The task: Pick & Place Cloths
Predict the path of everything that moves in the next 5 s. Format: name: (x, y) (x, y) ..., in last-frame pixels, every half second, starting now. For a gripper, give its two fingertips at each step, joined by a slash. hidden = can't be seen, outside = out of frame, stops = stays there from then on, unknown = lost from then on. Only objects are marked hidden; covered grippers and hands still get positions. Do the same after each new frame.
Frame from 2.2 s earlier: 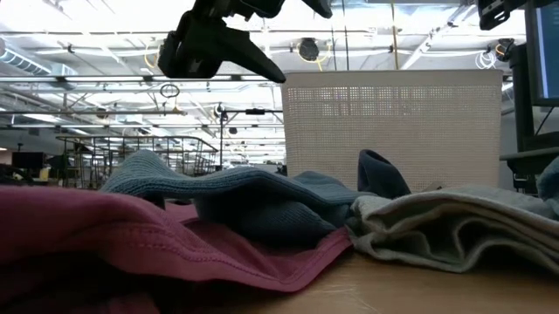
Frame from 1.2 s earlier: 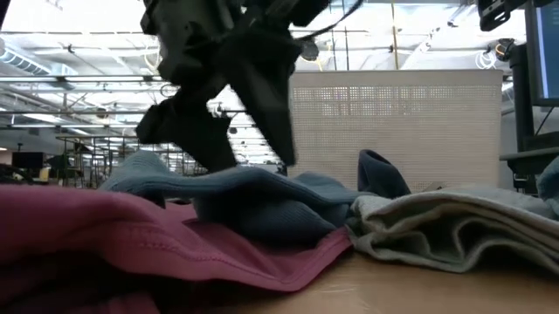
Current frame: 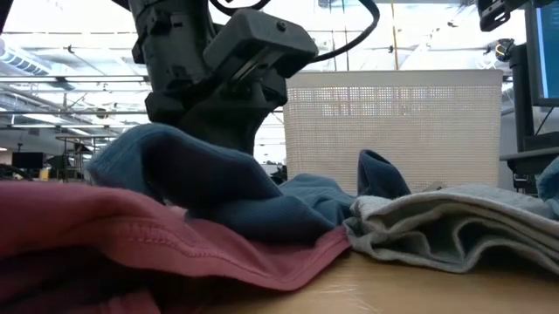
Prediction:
blue ribbed sock: (223, 186) (230, 197) (240, 200) (248, 198) (250, 195) (254, 176) (282, 62) hidden hidden hidden (245, 8)
robot's left gripper: (225, 226)/(241, 221) (239, 211)/(244, 209) (261, 190)/(269, 186) (255, 194)/(279, 179) (274, 184)/(295, 170) (288, 148)/(289, 147) outside outside outside outside outside

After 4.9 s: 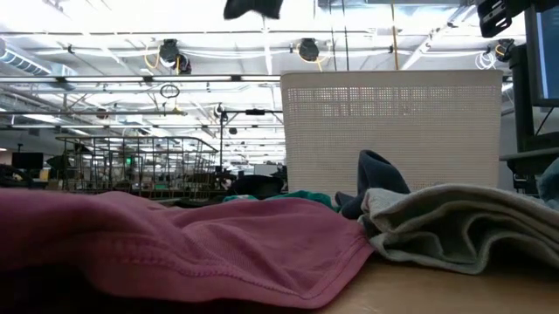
blue ribbed sock: (253, 3) (212, 27) (182, 65) (176, 111) (168, 138) (170, 144) (172, 144) (173, 160) (173, 182) stops
robot's left gripper: outside (218, 2)/(218, 2) (192, 43)/(192, 43) (190, 96)/(190, 96) (180, 125)/(180, 125) (184, 128)/(184, 128) (185, 128)/(185, 128) (184, 128)/(185, 128) (179, 127)/(190, 128) (190, 90)/(196, 89) (231, 0)/(231, 0)

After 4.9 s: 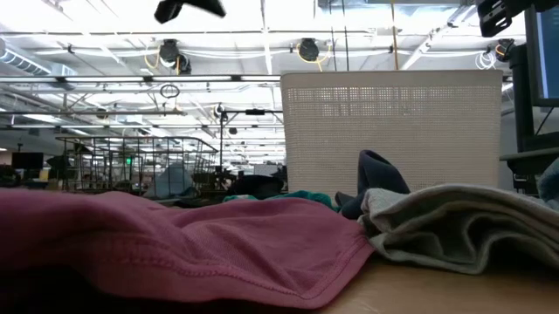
teal green sock: (285, 201) (285, 201) (285, 201) (285, 201) (285, 201) (285, 201) (285, 201) (281, 200) (274, 200) (268, 200) (266, 188)
robot's left gripper: (225, 16)/(225, 16) outside outside (264, 114)/(264, 114) (264, 142)/(273, 138) (231, 159)/(269, 148) (223, 175)/(262, 168) (220, 179)/(258, 175) (206, 217)/(248, 211) (215, 217)/(228, 216) (223, 212)/(224, 212)

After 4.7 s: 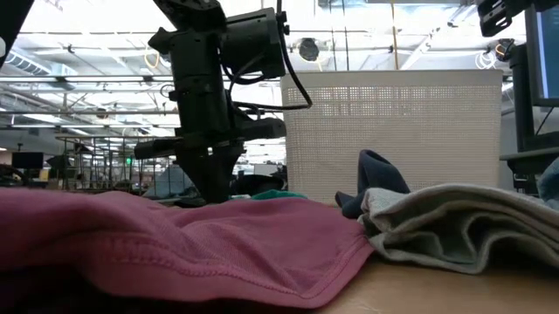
teal green sock: (266, 200) (266, 180) (281, 105) (314, 25) (316, 1) (299, 9) (252, 22) (209, 53) (172, 88) (152, 122) (154, 151)
robot's left gripper: (223, 215)/(225, 215) (229, 186)/(230, 185) (253, 73)/(253, 73) outside outside outside outside (206, 18)/(206, 18) (174, 64)/(174, 64) (152, 97)/(152, 97) (152, 126)/(152, 126)

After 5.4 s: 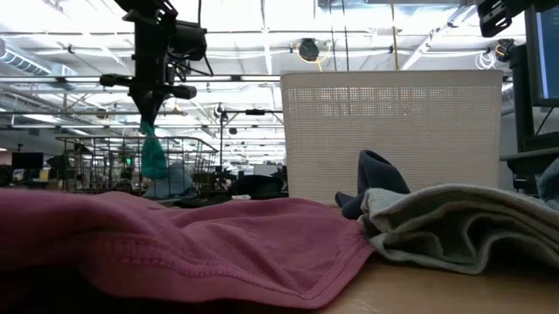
teal green sock: (153, 154) (148, 165) (131, 187) (128, 192) stops
robot's left gripper: (150, 127)/(150, 127) (143, 126)/(157, 128) (160, 121)/(182, 118) (240, 63)/(253, 48) (259, 2)/outside outside outside outside (144, 4)/(144, 3) (127, 3)/outside (126, 2)/outside
robot's right gripper: outside outside outside outside outside outside outside outside outside (345, 69)/(345, 69) (369, 126)/(364, 130)

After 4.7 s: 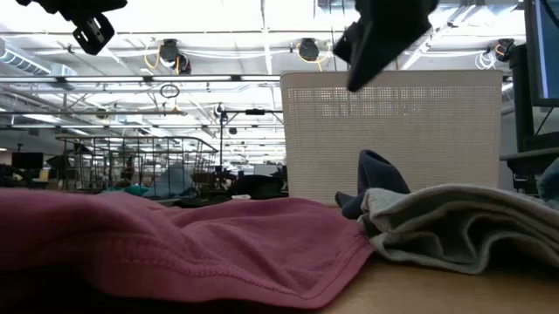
dark navy sock: (376, 187) (376, 187) (376, 187) (376, 187) (375, 187) (380, 188) (339, 135) (288, 46) (263, 2) (271, 7) (280, 12)
robot's left gripper: (126, 2)/(125, 1) (126, 2)/outside (127, 2)/outside (127, 2)/outside (126, 2)/(126, 1) (127, 3)/outside (126, 2)/(126, 0) outside outside outside outside
robot's right gripper: (353, 107)/(353, 107) (373, 125)/(363, 132) (377, 139)/(363, 141) (381, 160)/(365, 159) (384, 202)/(370, 195) (406, 234)/(399, 227) (354, 198)/(354, 198) (294, 14)/(294, 14) outside outside outside

